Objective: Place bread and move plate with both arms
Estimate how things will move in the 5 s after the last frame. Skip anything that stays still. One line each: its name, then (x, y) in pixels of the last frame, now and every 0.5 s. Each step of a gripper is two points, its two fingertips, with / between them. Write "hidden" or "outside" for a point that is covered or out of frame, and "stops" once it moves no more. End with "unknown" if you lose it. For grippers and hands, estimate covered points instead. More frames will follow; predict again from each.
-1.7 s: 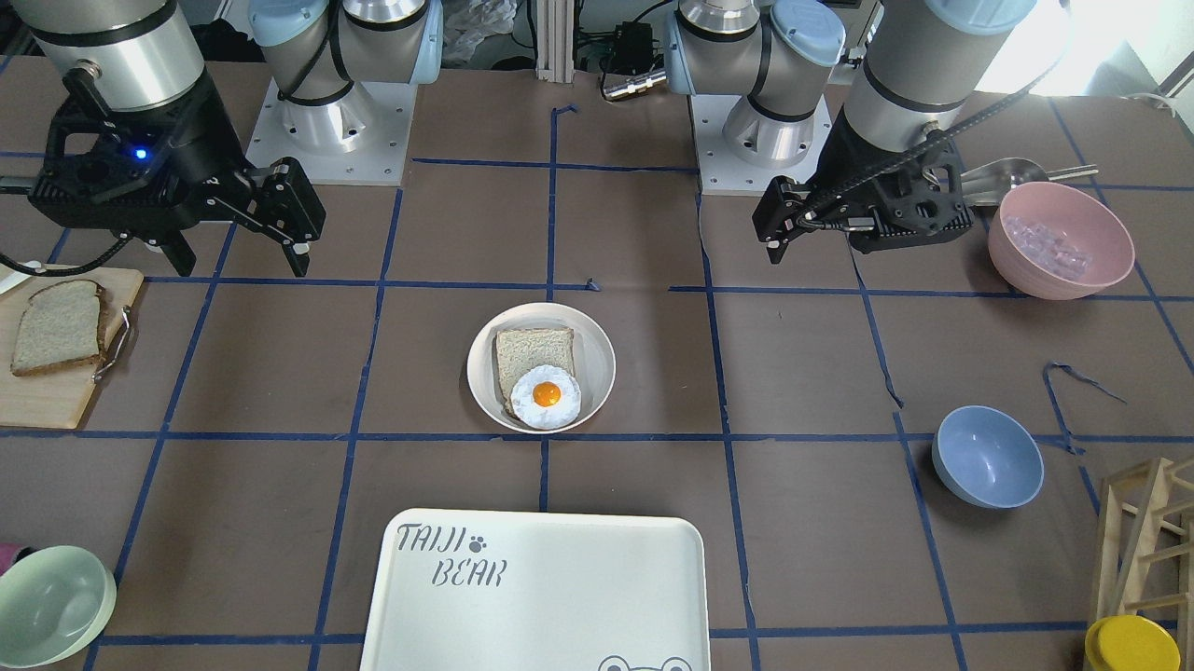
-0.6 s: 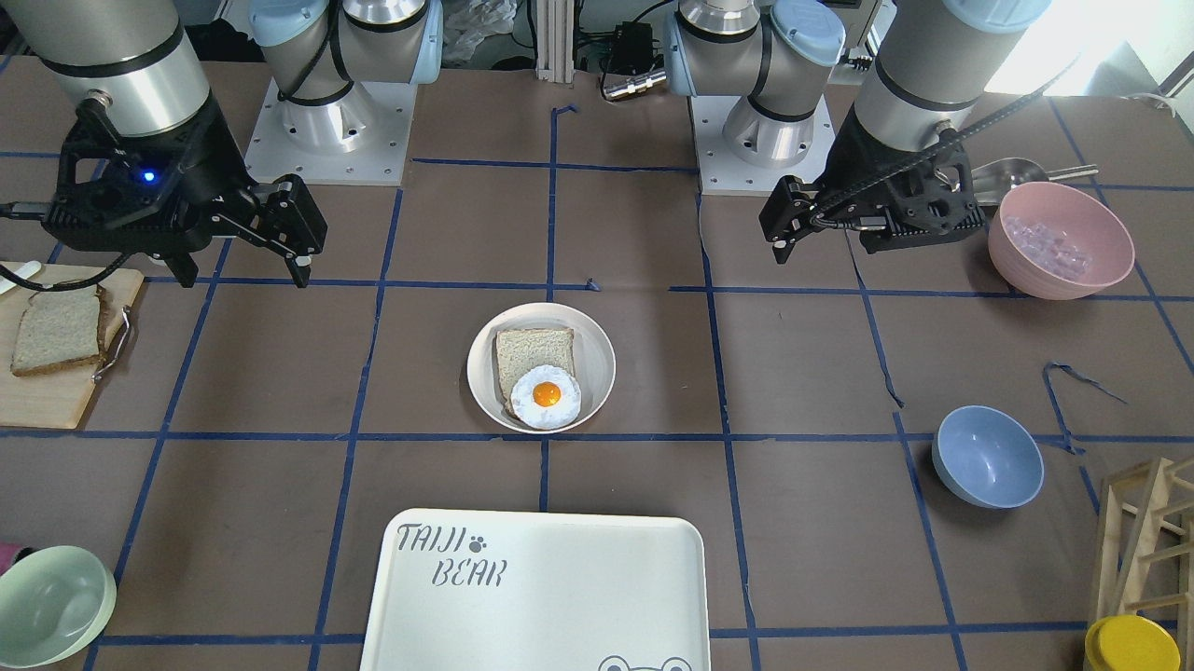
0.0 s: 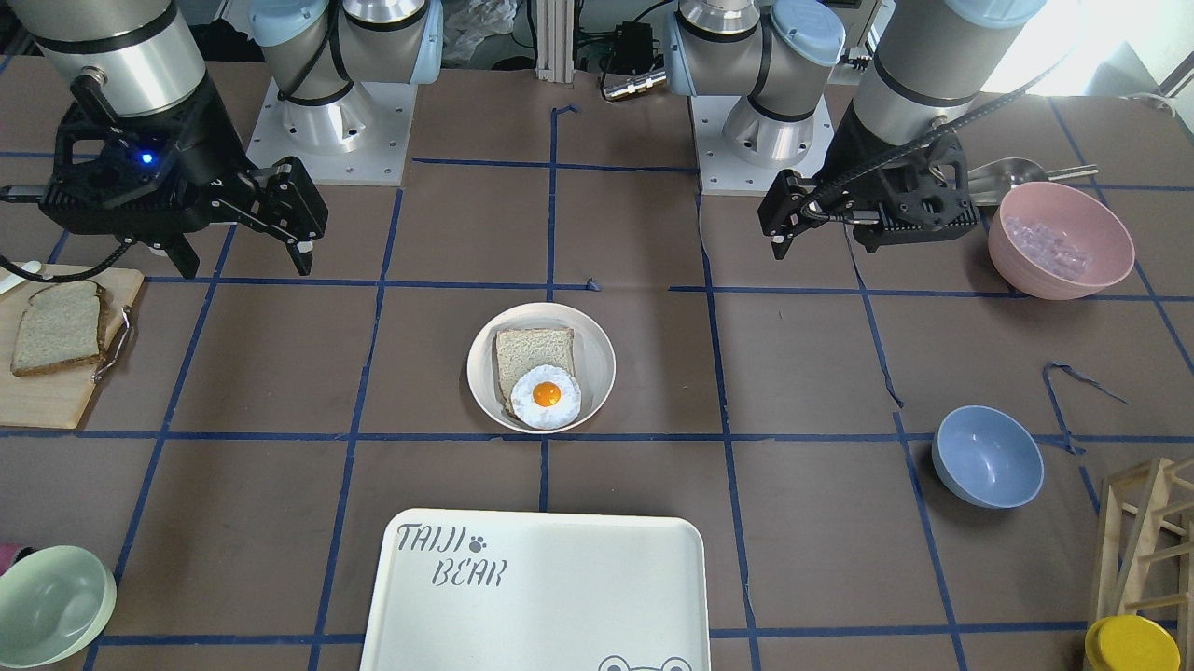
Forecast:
robot's left gripper: (862, 247)/(779, 254) (861, 247)/(778, 254) (861, 247)/(779, 254) (861, 246)/(778, 253) (866, 243)/(782, 251) (868, 242)/(784, 249) (867, 244)/(783, 251) (865, 248)/(781, 255) (867, 230)/(781, 235) (864, 207)/(778, 211) (862, 202)/(777, 207)
robot's right gripper: (305, 267)/(202, 270) (278, 271)/(172, 272) (173, 290)/(68, 291) (82, 299)/outside (56, 308)/outside (45, 327)/outside (37, 337)/outside (37, 335)/(1, 343) (39, 334)/(7, 342) (30, 337)/(23, 339) (21, 337)/(20, 337)

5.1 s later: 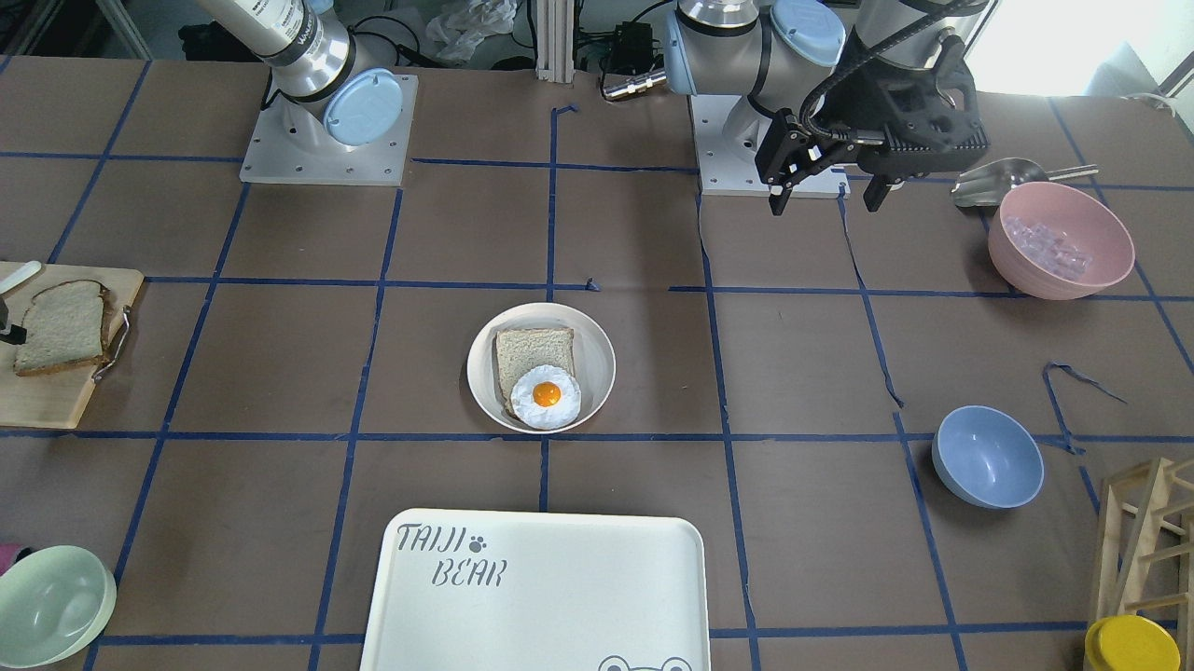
bread slice with brown crust: (62, 326) (56, 320) (109, 319) (300, 333) (488, 347) (521, 352) (552, 356) stops
robot's left gripper: (861, 198)/(776, 203) (857, 204)/(773, 210) (859, 202)/(775, 209) (855, 202)/(773, 208) (853, 202)/(771, 208) (854, 201)/(772, 207) (854, 203)/(771, 208) (852, 206)/(770, 211) (853, 217)/(772, 222) (828, 236)/(750, 242) (756, 295)/(689, 305)
robot's right gripper: (17, 335)/(16, 335) outside (30, 308)/(29, 308) (243, 327)/(242, 327) (494, 338)/(493, 338) (530, 338)/(529, 339) (520, 348)/(518, 349) (507, 355)/(458, 373) (430, 352)/(346, 369) (347, 289)/(249, 289) (328, 275)/(227, 272)

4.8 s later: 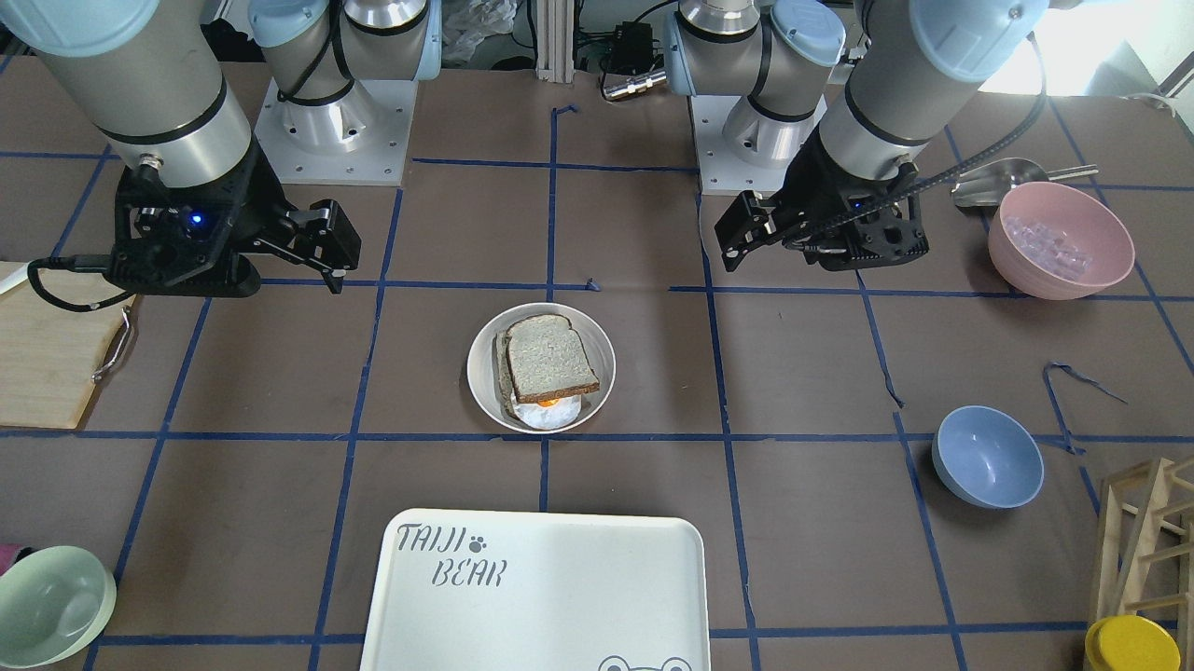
bread slice with brown crust: (550, 358) (550, 358) (551, 358) (552, 358) (554, 358) (554, 359) (554, 360) (554, 360) (553, 351) (552, 367) (552, 394)
round white plate: (541, 367) (541, 367) (541, 367) (541, 367) (541, 367) (541, 367) (541, 367) (541, 367) (540, 361) (538, 379) (537, 407)
pale square bread slice: (534, 367) (534, 367) (534, 367) (534, 367) (534, 367) (534, 367) (534, 367) (534, 367) (532, 361) (530, 378) (528, 405)
fried egg: (545, 397) (545, 397) (545, 397) (545, 397) (545, 397) (545, 397) (545, 397) (545, 397) (539, 390) (538, 410) (539, 443)
robot's left gripper: (783, 274)/(712, 283) (716, 315)/(657, 325) (667, 323)/(613, 328) (634, 329)/(584, 332) (618, 330)/(576, 333) (617, 335)/(585, 337) (624, 338)/(591, 340) (619, 341)/(592, 343) (606, 344)/(603, 344) (603, 351)/(601, 352) (608, 374)/(606, 374)

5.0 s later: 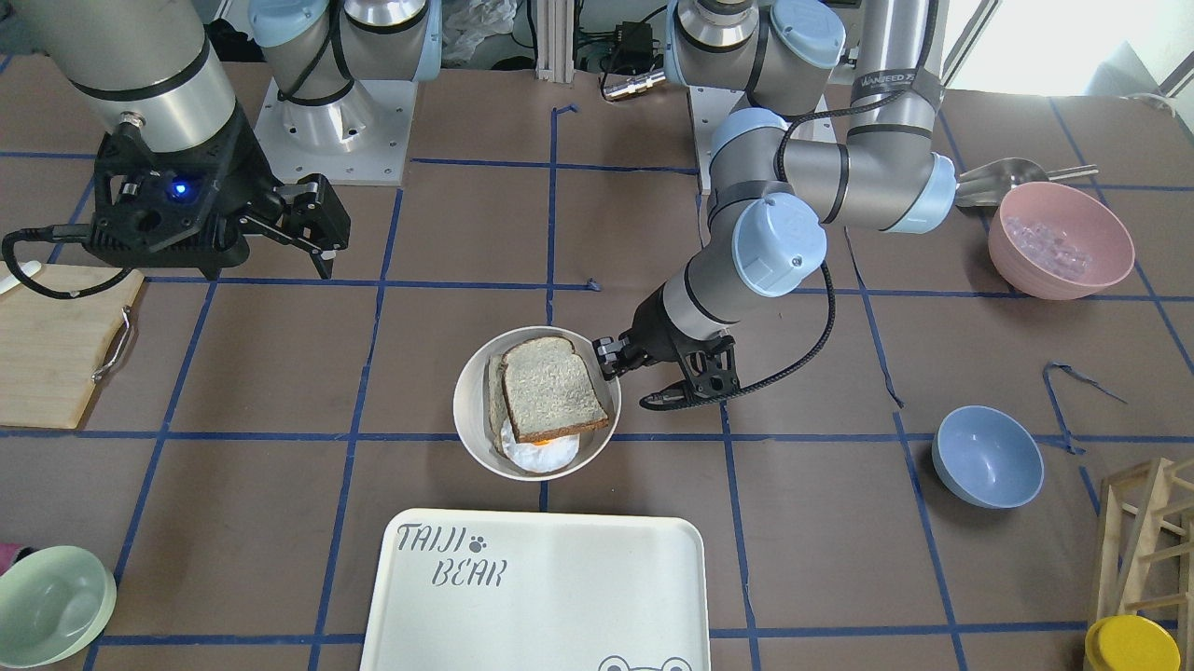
bread slice with brown crust: (552, 390) (547, 462) (541, 533) (538, 571) (536, 595) stops
round white plate: (537, 403) (531, 476) (524, 548) (521, 581) (519, 602) stops
pale square bread slice: (528, 401) (522, 472) (517, 543) (513, 577) (513, 598) stops
fried egg: (539, 438) (532, 517) (524, 595) (521, 627) (520, 647) stops
robot's left gripper: (607, 370)/(604, 370) (616, 434)/(613, 435) (610, 516)/(607, 517) (603, 579)/(600, 580) (603, 576)/(600, 577) (635, 570)/(596, 578) (723, 535)/(646, 545) (770, 441)/(687, 450) (777, 353)/(696, 361) (792, 305)/(714, 313) (814, 279)/(734, 283)

